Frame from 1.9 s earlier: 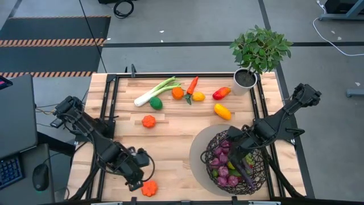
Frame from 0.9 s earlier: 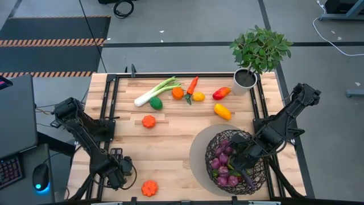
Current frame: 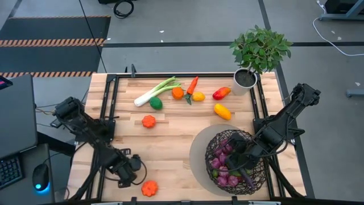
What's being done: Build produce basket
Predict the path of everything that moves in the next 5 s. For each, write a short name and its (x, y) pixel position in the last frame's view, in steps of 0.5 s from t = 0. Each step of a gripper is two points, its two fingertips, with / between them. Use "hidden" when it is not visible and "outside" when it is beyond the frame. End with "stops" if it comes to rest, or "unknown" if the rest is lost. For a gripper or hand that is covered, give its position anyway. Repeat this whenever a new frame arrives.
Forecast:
dark green cucumber: hidden hidden (183, 147) (185, 143) (185, 142) (188, 140) (188, 140) (190, 142) (203, 150) (241, 159) (260, 155)
robot's left gripper: (130, 170)/(130, 173) (153, 165)/(153, 167) (186, 146)/(186, 148) (189, 141)/(189, 144) (189, 139)/(190, 142) (191, 137)/(192, 140) (192, 137)/(192, 140) (191, 133)/(193, 139) (176, 128)/(178, 136) (169, 127)/(171, 133) (172, 128)/(174, 134)
robot's right gripper: (225, 162)/(231, 157) (206, 156)/(210, 150) (197, 144)/(200, 137) (192, 133)/(195, 126) (190, 134)/(191, 127) (185, 136)/(187, 129) (185, 134)/(186, 131) (186, 135)/(186, 133) (193, 147)/(193, 145) (235, 159)/(236, 157) (250, 147)/(252, 145)

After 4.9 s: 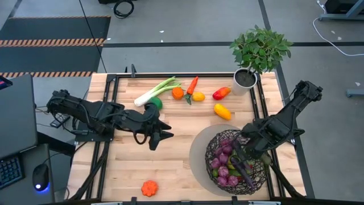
dark green cucumber: (261, 155) (256, 154) (252, 152) stops
yellow mango: (222, 112) (222, 112) (222, 112) (222, 112) (222, 112) (222, 112) (222, 112) (222, 112) (224, 114) (231, 115) (243, 125)
robot's left gripper: (172, 127)/(174, 134) (172, 126)/(175, 132) (177, 127)/(182, 131) (188, 118)/(192, 122) (184, 109)/(186, 114) (181, 104)/(184, 108) (181, 104)/(184, 107) (182, 100)/(185, 103) (182, 100)/(185, 102) (182, 99)/(185, 102) (181, 94)/(185, 97)
robot's right gripper: (251, 148)/(253, 147) (249, 150)/(255, 146) (240, 139)/(247, 133) (227, 121)/(234, 116) (222, 113)/(230, 108) (219, 113)/(229, 103) (217, 113)/(225, 103) (215, 116)/(223, 107) (220, 117)/(224, 110) (226, 118)/(230, 112) (238, 124)/(245, 121)

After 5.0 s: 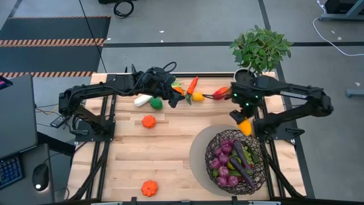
yellow mango: (243, 125) (252, 140) (254, 146) stops
robot's left gripper: (181, 94)/(185, 97) (181, 92)/(184, 96) (181, 92)/(184, 96) (181, 92)/(185, 96) (181, 93)/(185, 95) (182, 99)/(186, 101) (177, 107)/(181, 110) (177, 108)/(181, 111) (177, 109)/(181, 112) (177, 111)/(181, 114) (178, 114)/(181, 117)
robot's right gripper: (238, 124)/(245, 121) (246, 138)/(254, 135) (248, 147)/(258, 142) (243, 143)/(254, 136) (220, 122)/(230, 116) (205, 112)/(213, 106) (210, 101)/(217, 93) (218, 100)/(219, 89) (226, 101)/(225, 90) (221, 98)/(221, 87) (224, 102)/(225, 91)

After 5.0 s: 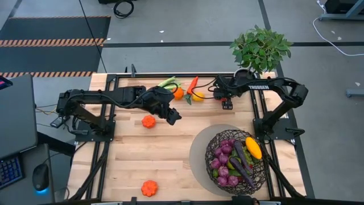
red-orange mango: (222, 95) (220, 99) (218, 102) (217, 105) (216, 108) (215, 114) (219, 135) (221, 151) (215, 151) stops
robot's left gripper: (178, 114)/(181, 117) (178, 114)/(181, 117) (178, 113)/(181, 116) (178, 113)/(181, 116) (175, 104)/(180, 107) (174, 95)/(178, 98) (174, 97)/(177, 101) (173, 100)/(176, 105) (174, 106)/(176, 110) (152, 110)/(155, 114) (148, 101)/(151, 106)
robot's right gripper: (224, 102)/(225, 91) (222, 107)/(226, 97) (219, 113)/(224, 106) (216, 115)/(220, 108) (211, 110)/(216, 104) (216, 128)/(222, 121) (219, 149)/(228, 143) (220, 153)/(231, 149) (217, 153)/(231, 147) (205, 137)/(218, 131) (191, 129)/(201, 122)

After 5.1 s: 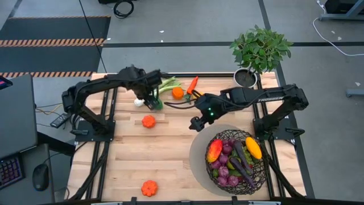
yellow lemon: (198, 97) (198, 97) (198, 97) (198, 97) (198, 97) (198, 97) (198, 97) (198, 97) (197, 99) (201, 98) (214, 104)
robot's left gripper: (146, 99)/(150, 103) (144, 95)/(149, 99) (162, 92)/(166, 96) (170, 95)/(173, 99) (172, 91)/(176, 94) (171, 88)/(174, 90) (171, 89)/(174, 90) (173, 93)/(176, 95) (175, 97)/(178, 99) (174, 95)/(177, 97) (178, 85)/(181, 87)
robot's right gripper: (190, 128)/(199, 122) (192, 123)/(201, 114) (192, 96)/(202, 92) (191, 87)/(201, 84) (195, 95)/(203, 88) (197, 99)/(201, 89) (196, 103)/(199, 92) (199, 106)/(202, 96) (198, 106)/(200, 100) (202, 106)/(204, 100) (217, 110)/(220, 104)

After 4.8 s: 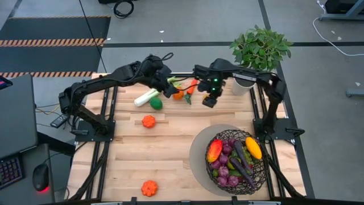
yellow lemon: (208, 97) (222, 115) (230, 131) (230, 139) stops
robot's left gripper: (176, 89)/(179, 92) (179, 82)/(182, 85) (186, 94)/(189, 96) (189, 98)/(191, 99) (188, 96)/(192, 98) (187, 87)/(193, 91) (192, 85)/(198, 90) (188, 86)/(194, 91) (187, 87)/(193, 91) (185, 89)/(192, 93) (186, 90)/(193, 95)
robot's right gripper: (211, 107)/(214, 102) (222, 118)/(226, 113) (231, 139)/(237, 134) (232, 144)/(240, 138) (227, 142)/(237, 135) (227, 137)/(239, 133) (227, 136)/(238, 133) (228, 138)/(239, 134) (228, 137)/(239, 132) stops

